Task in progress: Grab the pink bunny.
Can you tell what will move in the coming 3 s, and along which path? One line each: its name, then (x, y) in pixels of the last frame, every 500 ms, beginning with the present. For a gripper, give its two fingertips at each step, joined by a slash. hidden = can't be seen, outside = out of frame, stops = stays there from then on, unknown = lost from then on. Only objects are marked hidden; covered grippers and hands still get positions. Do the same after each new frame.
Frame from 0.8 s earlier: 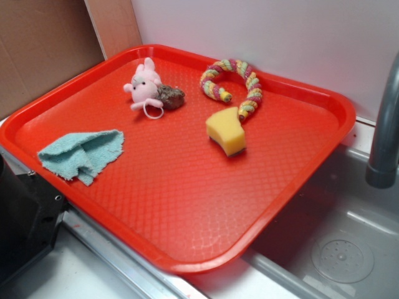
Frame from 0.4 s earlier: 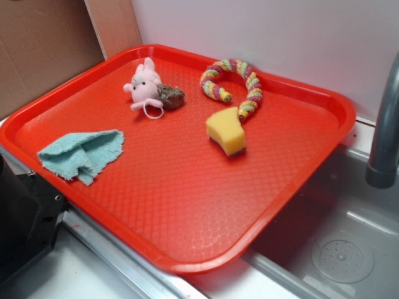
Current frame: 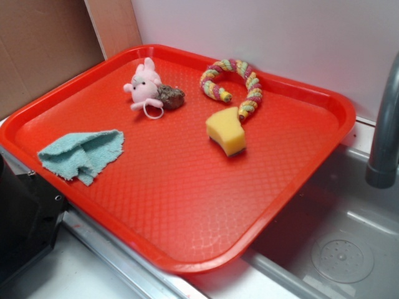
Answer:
pink plush bunny: (145, 87) (145, 87) (145, 87) (145, 87) (140, 85) (123, 74) (104, 46)
robot's right gripper: outside (39, 21)/(90, 6) (77, 46)/(123, 31) (114, 82)/(154, 70) (132, 95)/(166, 86) (127, 82)/(153, 76) (97, 51)/(125, 46)

